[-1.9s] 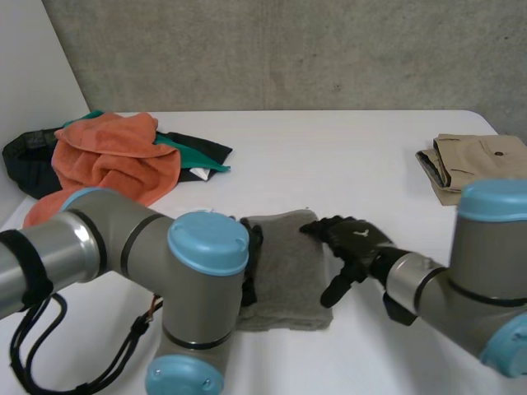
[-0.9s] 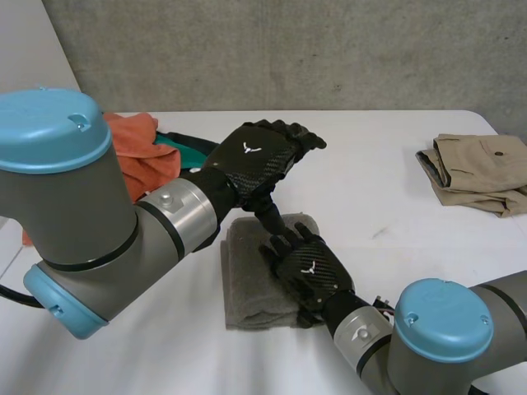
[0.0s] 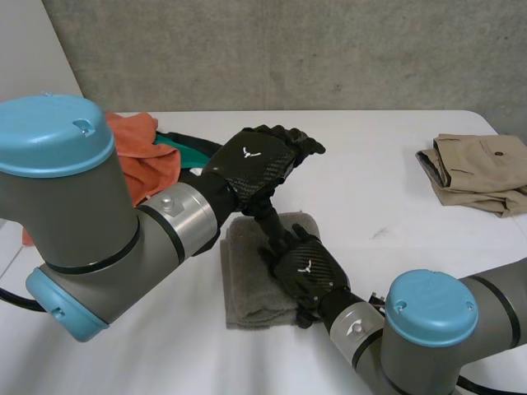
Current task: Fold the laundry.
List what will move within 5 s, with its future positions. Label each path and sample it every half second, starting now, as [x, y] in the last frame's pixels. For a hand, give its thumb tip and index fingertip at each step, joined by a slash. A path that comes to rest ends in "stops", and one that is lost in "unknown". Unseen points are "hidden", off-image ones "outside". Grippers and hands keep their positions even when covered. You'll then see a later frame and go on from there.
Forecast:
grey towel: [275, 271] [277, 224] [472, 79] [498, 153] [501, 156] stops
orange towel: [109, 169] [109, 169] [109, 169] [109, 169] [109, 169] [119, 156] [130, 142] [253, 229] [304, 265] stops
left robot hand: [280, 241]/[323, 151] [274, 221]/[319, 135] [275, 194]/[319, 98] [286, 191]/[331, 89] [296, 140]/[343, 14] [221, 122]/[251, 36] [138, 107]/[150, 66] [213, 176]/[242, 108] [212, 263]/[236, 183] [217, 276]/[241, 201] [274, 246]/[304, 170]
right robot hand: [302, 323]/[263, 252] [306, 240]/[280, 202] [497, 78]/[492, 51] [512, 169]/[511, 138] outside outside [416, 239]/[371, 173] [423, 230]/[381, 159] [374, 241]/[324, 181] [322, 252]/[289, 222] [382, 232]/[347, 162]

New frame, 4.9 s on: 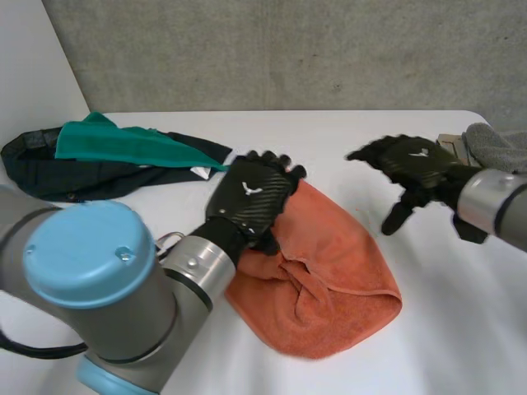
orange towel: [304, 266] [296, 257] [289, 248] [314, 223] [342, 206] [318, 225] [323, 225] [340, 211] [329, 200] [296, 110] [271, 154]
left robot hand: [273, 249]/[302, 172] [280, 230]/[309, 163] [288, 211]/[316, 155] [260, 179]/[284, 139] [206, 168]/[219, 136] [218, 209]/[224, 163] [271, 230]/[274, 183] [274, 210]/[276, 178] [211, 180]/[215, 160] [156, 86]/[160, 67] [166, 180]/[175, 151]
right robot hand: [387, 230]/[349, 157] [364, 240]/[340, 184] [340, 251]/[331, 210] [342, 199]/[333, 167] [340, 156]/[311, 107] [323, 224]/[284, 160] [372, 230]/[340, 182] [401, 201]/[378, 169] [415, 167]/[394, 143] [415, 84]/[402, 60] [386, 175]/[363, 144]

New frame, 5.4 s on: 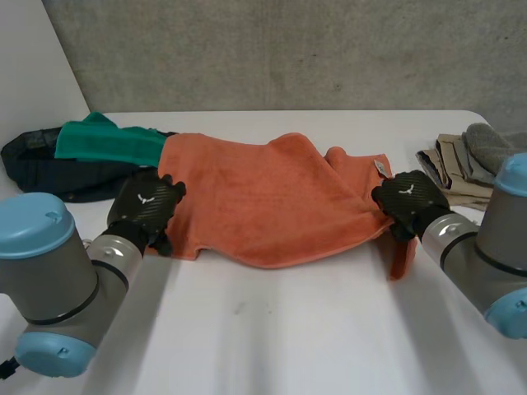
orange towel: [276, 197] [276, 197] [277, 191] [301, 190] [295, 123] [274, 140] [269, 189] [271, 194] [283, 195] [302, 195] [321, 196]
left robot hand: [166, 251]/[182, 190] [182, 266]/[201, 211] [187, 239]/[197, 210] [141, 201]/[151, 177] [112, 82]/[119, 65] [133, 135]/[141, 113] [133, 229]/[145, 192] [134, 240]/[145, 198] [141, 211]/[150, 173] [137, 162]/[148, 128] [134, 114]/[147, 82]
right robot hand: [397, 233]/[376, 199] [399, 230]/[381, 200] [407, 223]/[391, 192] [447, 179]/[423, 153] [466, 68]/[452, 53] [441, 120]/[430, 101] [438, 205]/[424, 180] [453, 208]/[440, 184] [459, 183]/[447, 159] [464, 147]/[450, 122] [468, 111]/[453, 86]

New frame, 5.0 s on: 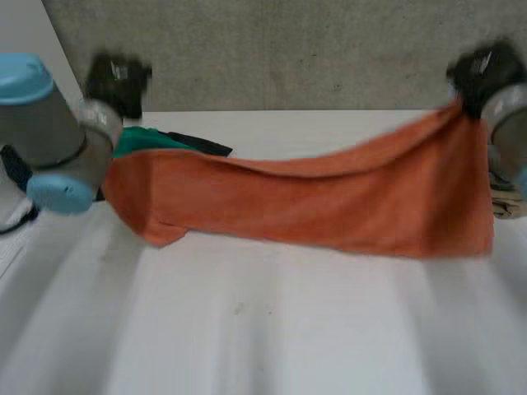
orange towel: [321, 196] [341, 166] [360, 137] [368, 121] [368, 130] [363, 157] [298, 209] [283, 204] [268, 200] [270, 199] [273, 197]
left robot hand: [134, 114]/[147, 82] [191, 151]/[203, 111] [248, 188]/[259, 139] [266, 208]/[278, 150] [230, 186]/[243, 136] [194, 158]/[203, 133] [152, 194]/[164, 168] [160, 218]/[175, 185] [168, 242]/[185, 202] [166, 233]/[180, 199] [164, 225]/[175, 196]
right robot hand: [468, 111]/[453, 86] outside outside outside outside outside [483, 149]/[462, 121] [457, 176]/[439, 148] [431, 202]/[416, 176] [438, 205]/[424, 179] [445, 207]/[431, 181]

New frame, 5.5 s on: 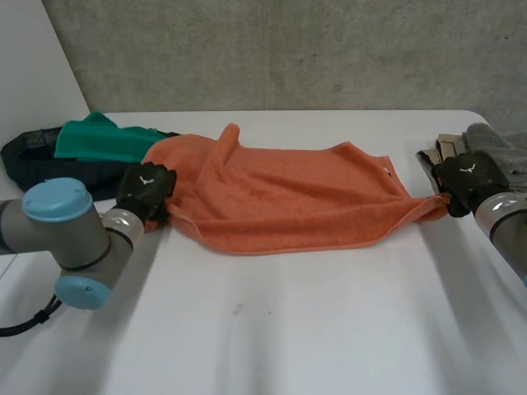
orange towel: [276, 196] [286, 214] [296, 233] [304, 235] [306, 231] [306, 231] [352, 240] [361, 245] [324, 245] [317, 245] [312, 244]
left robot hand: [161, 216]/[170, 193] [147, 224]/[162, 197] [133, 231]/[153, 202] [143, 203]/[164, 161] [157, 201]/[178, 142] [170, 221]/[189, 152] [173, 221]/[191, 146] [199, 218]/[222, 142] [247, 219]/[279, 142] [295, 258]/[323, 195] [231, 220]/[249, 160]
right robot hand: [452, 210]/[439, 184] [469, 216]/[451, 189] [485, 222]/[463, 194] [488, 212]/[464, 166] [460, 208]/[437, 150] [466, 248]/[440, 194] outside outside [378, 257]/[338, 186] [392, 294]/[356, 235] [400, 279]/[373, 240]

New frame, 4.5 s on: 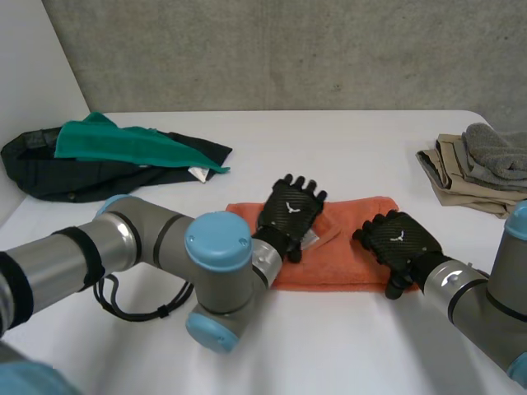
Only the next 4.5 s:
orange towel: [317, 245] [312, 244] [308, 243] [303, 249] [297, 255] [292, 255] [288, 253] [283, 246] [297, 204] [417, 127]
left robot hand: [295, 258]/[323, 195] [231, 220]/[249, 160] [196, 203]/[212, 123] [231, 243]/[244, 171] [267, 282]/[276, 220] [286, 237]/[325, 161] [291, 217]/[338, 136] [288, 216]/[332, 133] [283, 201]/[326, 115] [284, 181]/[326, 89]
right robot hand: [392, 294]/[356, 235] [400, 279]/[373, 240] [317, 247]/[282, 211] [328, 262]/[295, 214] [339, 276]/[308, 217] [332, 302]/[290, 237] [327, 301]/[287, 240] [324, 282]/[291, 229] [335, 219]/[309, 177] [452, 132]/[441, 98]

